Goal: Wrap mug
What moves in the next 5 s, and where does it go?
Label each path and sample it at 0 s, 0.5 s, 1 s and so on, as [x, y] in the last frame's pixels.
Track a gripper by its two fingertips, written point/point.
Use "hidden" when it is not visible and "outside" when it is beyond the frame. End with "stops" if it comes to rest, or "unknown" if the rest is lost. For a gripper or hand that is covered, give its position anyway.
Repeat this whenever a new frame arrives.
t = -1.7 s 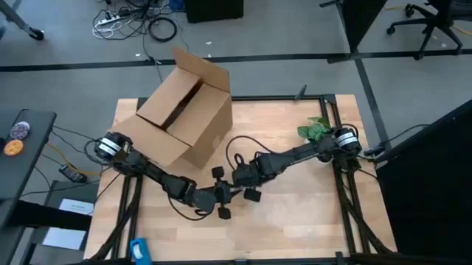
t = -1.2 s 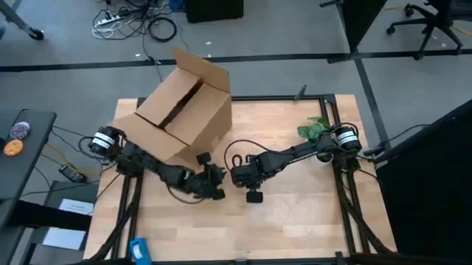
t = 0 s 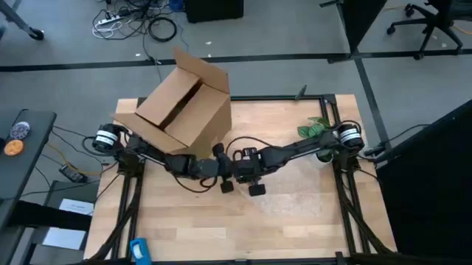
right gripper: [239, 176]/[238, 172] [245, 177]/[244, 171] [247, 180]/[246, 172] [245, 179]/[244, 173] [246, 176]/[245, 170] [247, 176]/[247, 170] [248, 176]/[248, 170] [248, 175]/[247, 169] [248, 174]/[247, 168] [252, 171]/[251, 163] [249, 173]/[248, 169]

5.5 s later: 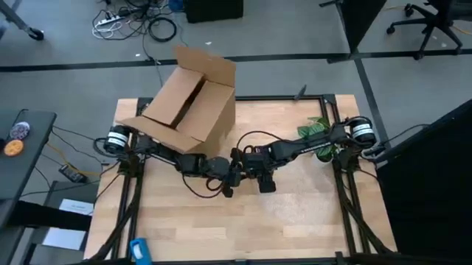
clear bubble wrap: [282, 188] [281, 188] [279, 188] [277, 188] [276, 181] [273, 180] [273, 181] [271, 182] [265, 181] [258, 181] [252, 179]
left gripper: [251, 176]/[251, 173] [244, 188]/[245, 182] [242, 202]/[243, 195] [245, 203]/[246, 201] [245, 203]/[245, 201] [240, 203]/[240, 201] [238, 203]/[239, 200] [238, 200]/[240, 193] [239, 195]/[241, 189] [240, 191]/[241, 184] [240, 186]/[242, 180]
right gripper: [249, 176]/[247, 172] [245, 186]/[243, 182] [242, 193]/[240, 189] [242, 194]/[240, 190] [257, 185]/[254, 181] [282, 183]/[281, 179] [283, 182]/[283, 178] [279, 181]/[278, 177] [269, 183]/[268, 179] [257, 185]/[256, 182] [247, 187]/[246, 183]

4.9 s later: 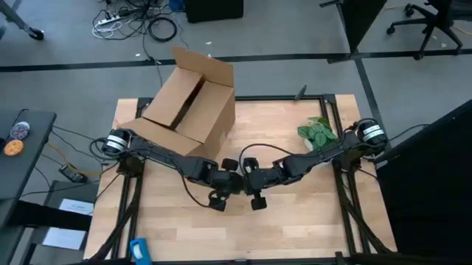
cardboard box: [185, 113] [185, 113] [183, 115] [183, 115] [170, 110] [169, 107] [170, 111] stops
left gripper: [240, 187]/[242, 181] [239, 184]/[241, 178] [234, 189]/[235, 181] [233, 178]/[233, 169] [220, 157]/[217, 150] [230, 166]/[229, 155] [240, 176]/[240, 170] [239, 173]/[239, 171] [238, 171]/[238, 169] [240, 170]/[240, 167] [243, 168]/[243, 166]
right gripper: [247, 188]/[246, 184] [245, 183]/[244, 179] [239, 182]/[238, 179] [241, 185]/[239, 181] [242, 186]/[240, 183] [242, 188]/[240, 184] [244, 188]/[243, 185] [256, 193]/[252, 175] [277, 179]/[275, 160] [260, 184]/[262, 168] [248, 189]/[246, 180]

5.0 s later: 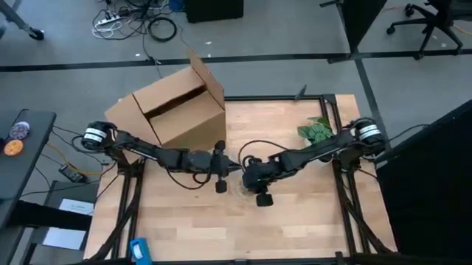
clear bubble wrap: [253, 183] [253, 183] [254, 183] [254, 183] [256, 186] [256, 185] [256, 187] [256, 190] [256, 193] [256, 194] [259, 196]
orange mug: [250, 189] hidden hidden hidden hidden hidden hidden hidden [256, 200] [256, 200] [260, 201]
left gripper: [243, 168]/[243, 166] [241, 178]/[241, 175] [237, 187]/[238, 185] [238, 187]/[239, 184] [241, 184]/[241, 181] [244, 184]/[244, 181] [247, 185]/[247, 182] [249, 188]/[250, 183] [251, 190]/[253, 184] [241, 197]/[244, 189] [253, 200]/[255, 194]
right gripper: [248, 189]/[246, 180] [245, 191]/[243, 185] [244, 192]/[241, 186] [245, 193]/[242, 186] [241, 197]/[238, 189] [244, 195]/[242, 188] [248, 194]/[246, 188] [250, 195]/[248, 190] [252, 196]/[251, 192] [255, 202]/[253, 198] [257, 204]/[255, 200]

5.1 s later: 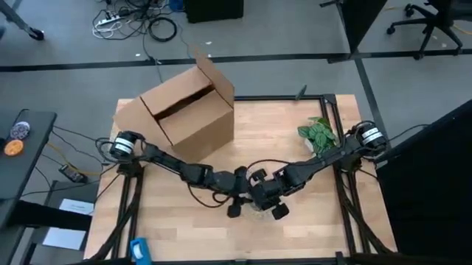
clear bubble wrap: [260, 197] [260, 195] [263, 194] [266, 193] [267, 184] [269, 180] [270, 181] [270, 180] [271, 177] [274, 177] [277, 181]
left gripper: [257, 200]/[259, 194] [252, 202]/[255, 194] [242, 205]/[244, 198] [232, 208]/[234, 201] [247, 197]/[247, 189] [255, 185]/[254, 180] [255, 185]/[255, 181] [256, 186]/[255, 181] [258, 189]/[257, 182] [262, 192]/[262, 184] [270, 185]/[269, 178]
right gripper: [257, 204]/[255, 200] [257, 204]/[253, 196] [260, 206]/[257, 200] [264, 208]/[262, 204] [263, 195]/[261, 191] [263, 189]/[261, 182] [262, 190]/[259, 181] [260, 191]/[258, 184] [261, 191]/[260, 186] [266, 190]/[265, 184] [272, 187]/[270, 179]

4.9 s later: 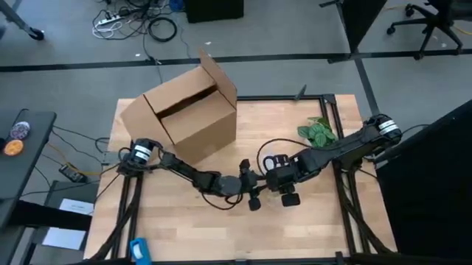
clear bubble wrap: [277, 180] [277, 181] [274, 180] [279, 182] [280, 181] [286, 184] [286, 181] [287, 180] [285, 180] stops
left gripper: [271, 185]/[269, 177] [269, 185]/[268, 178] [261, 194]/[260, 187] [257, 195]/[257, 187] [256, 196]/[256, 189] [257, 195]/[256, 188] [257, 195]/[256, 188] [257, 195]/[257, 188] [255, 195]/[254, 187] [247, 195]/[246, 188] [242, 197]/[241, 190]
right gripper: [272, 187]/[270, 180] [271, 186]/[268, 179] [264, 189]/[262, 183] [273, 183]/[270, 174] [268, 186]/[266, 179] [278, 180]/[276, 169] [274, 185]/[272, 177] [273, 185]/[272, 180] [268, 184]/[267, 179] [267, 183]/[263, 174] [268, 185]/[264, 172]

